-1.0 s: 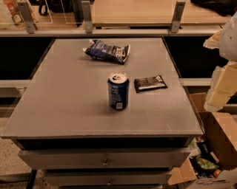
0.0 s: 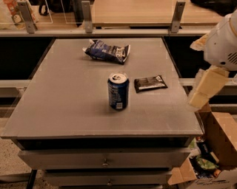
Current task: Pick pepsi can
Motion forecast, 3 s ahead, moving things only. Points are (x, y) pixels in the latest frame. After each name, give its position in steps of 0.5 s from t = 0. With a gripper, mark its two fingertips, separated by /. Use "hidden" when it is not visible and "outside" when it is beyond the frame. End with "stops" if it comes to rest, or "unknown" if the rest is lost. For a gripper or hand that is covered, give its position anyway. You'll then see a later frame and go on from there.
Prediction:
blue pepsi can: (118, 91) (118, 91) (118, 91) (118, 91) (118, 91) (112, 94) (111, 90)
robot gripper: (191, 108)/(191, 47) (163, 111)/(164, 53) (134, 114)/(136, 59) (122, 116)/(124, 63) (111, 114)/(114, 67) (104, 101)/(106, 75) (104, 95)/(105, 72)

